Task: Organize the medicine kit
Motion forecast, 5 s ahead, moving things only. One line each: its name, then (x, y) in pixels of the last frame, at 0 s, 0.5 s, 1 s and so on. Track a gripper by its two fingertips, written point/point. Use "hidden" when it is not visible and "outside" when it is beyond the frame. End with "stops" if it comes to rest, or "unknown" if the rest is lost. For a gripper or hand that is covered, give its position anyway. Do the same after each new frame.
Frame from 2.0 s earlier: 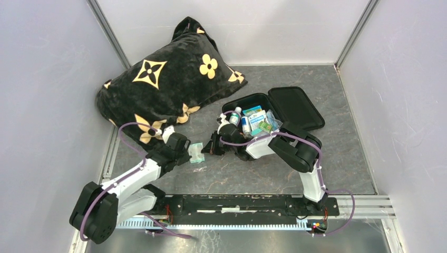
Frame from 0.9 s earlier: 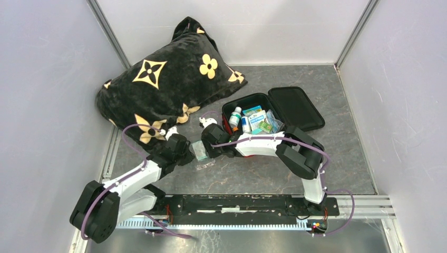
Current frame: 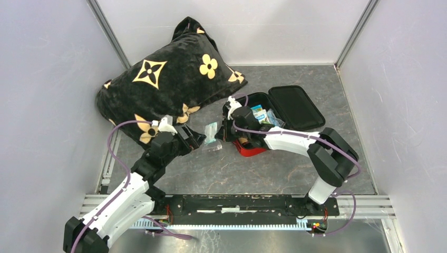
clear plastic packet with pale green contents: (212, 136) (223, 104) (224, 102) (225, 100) (224, 99) (216, 103) (216, 107) (218, 106) (218, 106) (218, 106) (218, 102)
red first-aid kit case: (271, 119) (271, 119) (271, 119) (271, 119) (271, 119) (271, 119) (271, 119) (271, 119) (272, 117) (274, 107) (267, 104)
robot's left gripper: (191, 142)/(204, 135) (200, 121)/(211, 116) (213, 105)/(221, 105) (219, 102)/(221, 103) (219, 101)/(219, 101) (214, 104)/(214, 104) (214, 108)/(214, 108) (216, 107)/(216, 107) (216, 107)/(216, 107) (216, 106)/(216, 106) (216, 102)/(216, 102)
robot's right gripper: (216, 136)/(216, 136) (228, 107)/(228, 107) (233, 101)/(233, 101) (234, 101)/(234, 101) (242, 97)/(246, 94) (298, 125)/(310, 135) (309, 126)/(312, 140) (311, 120)/(310, 134) (315, 111)/(312, 122) (313, 95)/(313, 97) (302, 91)/(303, 91)

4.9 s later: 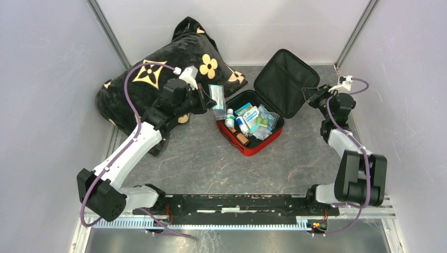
clear plastic packet with pale green contents: (218, 102) (222, 99) (222, 99) (223, 100) (226, 101) (244, 97) (266, 99) (266, 100) (256, 94) (252, 94) (253, 101)
red first-aid kit case: (268, 103) (260, 107) (256, 107) (257, 107) (256, 112) (255, 121) (254, 124) (249, 121) (244, 121) (239, 123) (238, 124)
robot's left gripper: (216, 103)/(216, 103) (220, 101)/(220, 101) (220, 101)/(220, 101) (221, 102)/(221, 102) (222, 102)/(222, 102) (240, 97)/(240, 97) (267, 103)/(267, 103) (265, 100)/(265, 100) (253, 93)/(253, 93) (253, 91)/(253, 91) (254, 100)/(254, 100)
robot's right gripper: (303, 89)/(304, 89) (288, 103)/(295, 104) (286, 79)/(296, 78) (279, 72)/(286, 71) (284, 76)/(284, 76) (294, 105)/(295, 105) (293, 103)/(293, 103) (280, 96)/(280, 96) (266, 96)/(266, 96) (261, 99)/(261, 99) (261, 99)/(261, 99)

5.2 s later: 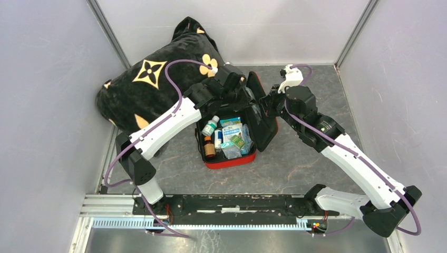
red first-aid kit case: (238, 124) (239, 124) (242, 123) (253, 117) (256, 113) (252, 115) (251, 116) (251, 116) (251, 116) (250, 116) (242, 115)
robot's left gripper: (255, 103)/(255, 103) (250, 107)/(260, 102) (228, 97)/(246, 89) (197, 118)/(216, 113) (190, 119)/(207, 112) (186, 118)/(203, 111) (206, 85)/(223, 83) (220, 86)/(235, 89) (205, 103)/(222, 102) (209, 122)/(225, 122) (197, 102)/(215, 101)
robot's right gripper: (261, 99)/(262, 99) (264, 100)/(264, 100) (269, 99)/(269, 99) (287, 85)/(287, 85) (258, 89)/(258, 89) (229, 99)/(239, 95) (268, 113)/(284, 113) (278, 117)/(293, 120) (281, 95)/(297, 97) (275, 107)/(289, 106) (269, 123)/(282, 121)

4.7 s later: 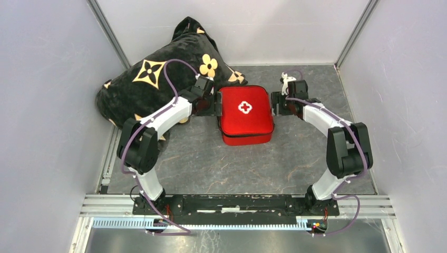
red first-aid kit case: (246, 115) (242, 115) (242, 116) (242, 117) (242, 117) (241, 117) (230, 119) stops
robot's left gripper: (204, 114)/(221, 114) (192, 100)/(210, 100) (199, 99)/(217, 99) (201, 100)/(219, 100) (205, 102)/(222, 103) (212, 102)/(229, 104) (208, 100)/(226, 103) (208, 100)/(226, 103) (211, 109)/(227, 112) stops
robot's right gripper: (270, 112)/(284, 111) (270, 120)/(285, 117) (258, 130)/(268, 127) (272, 123)/(277, 122) (272, 126)/(280, 123) (267, 130)/(276, 127) (247, 140)/(255, 133) (247, 145)/(254, 137) (241, 148)/(246, 142) (240, 145)/(242, 143) (240, 145)/(240, 145)

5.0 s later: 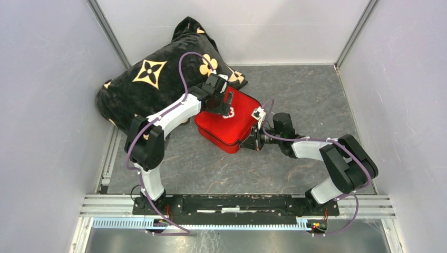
red first-aid kit case: (228, 119) (228, 118) (231, 113) (234, 113) (236, 113) (238, 113) (239, 112) (246, 110) (253, 110) (256, 110) (259, 112)
robot's left gripper: (211, 110)/(227, 113) (211, 110)/(227, 113) (207, 112)/(225, 115) (202, 128)/(221, 128) (227, 135)/(242, 138) (233, 140)/(245, 142) (235, 139)/(248, 141) (226, 126)/(241, 128) (220, 115)/(237, 116) (225, 123)/(239, 124) (233, 120)/(240, 119)
robot's right gripper: (240, 145)/(240, 145) (242, 143)/(242, 143) (254, 133)/(254, 133) (258, 133)/(258, 133) (258, 133)/(258, 133) (255, 139)/(255, 139) (250, 141)/(250, 141) (258, 136)/(258, 136) (280, 130)/(280, 130) (280, 132)/(280, 132) (281, 135)/(281, 135)

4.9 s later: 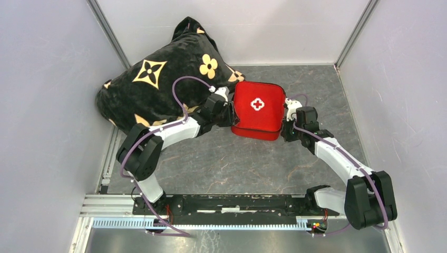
red first-aid kit case: (258, 110) (259, 115) (260, 118) (249, 114) (240, 112) (240, 113) (245, 113) (248, 115) (250, 116) (254, 116) (260, 116)
robot's left gripper: (232, 121)/(239, 121) (230, 117)/(236, 117) (229, 115)/(235, 115) (223, 119)/(229, 119) (217, 125)/(223, 125) (214, 125)/(226, 123) (219, 120)/(220, 119) (222, 119)/(222, 119) (222, 120)/(222, 120) (230, 124)/(230, 124) (236, 127)/(236, 127)
robot's right gripper: (281, 134)/(281, 134) (274, 142)/(274, 142) (266, 149)/(266, 149) (269, 142)/(269, 142) (269, 132)/(269, 132) (267, 135)/(267, 135) (268, 137)/(268, 137) (267, 142)/(267, 142) (254, 147)/(254, 147) (247, 141)/(247, 141) (246, 144)/(246, 144)

